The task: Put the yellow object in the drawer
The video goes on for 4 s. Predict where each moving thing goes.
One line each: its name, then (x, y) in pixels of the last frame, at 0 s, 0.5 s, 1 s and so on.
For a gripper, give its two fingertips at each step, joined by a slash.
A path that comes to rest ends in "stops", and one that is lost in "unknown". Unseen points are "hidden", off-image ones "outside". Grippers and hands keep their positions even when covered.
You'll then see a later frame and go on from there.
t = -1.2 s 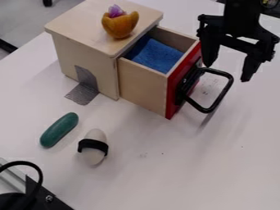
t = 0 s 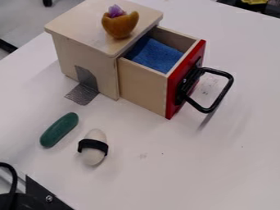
yellow plush croissant toy: (120, 23) (120, 23) (119, 23) (117, 22) (131, 26) (163, 38) (163, 49) (147, 50) (148, 57)
black robot gripper: outside outside (100, 16)/(135, 20) (100, 28)/(131, 32) (116, 35)/(140, 39) (148, 43)/(167, 49) (148, 52)/(166, 58) (132, 53)/(150, 60) (131, 62)/(151, 68)

